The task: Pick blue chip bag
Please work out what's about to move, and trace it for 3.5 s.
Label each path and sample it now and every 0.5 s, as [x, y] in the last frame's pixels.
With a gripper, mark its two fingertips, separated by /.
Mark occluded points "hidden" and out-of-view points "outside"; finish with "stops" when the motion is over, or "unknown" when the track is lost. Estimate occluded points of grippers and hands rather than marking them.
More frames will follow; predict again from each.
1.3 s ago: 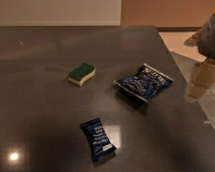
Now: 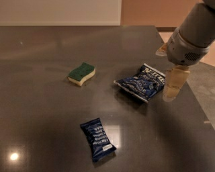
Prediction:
blue chip bag: [144, 83] [144, 83] [144, 83] [144, 83] [144, 85] [142, 87] [143, 85] [145, 73]
robot gripper: [157, 54]/[168, 100] [149, 58]/[162, 101] [142, 62]/[156, 102] [140, 67]/[155, 104] [137, 73]/[150, 103] [138, 80]/[145, 94] [142, 79]/[145, 85] [145, 67]/[148, 73]

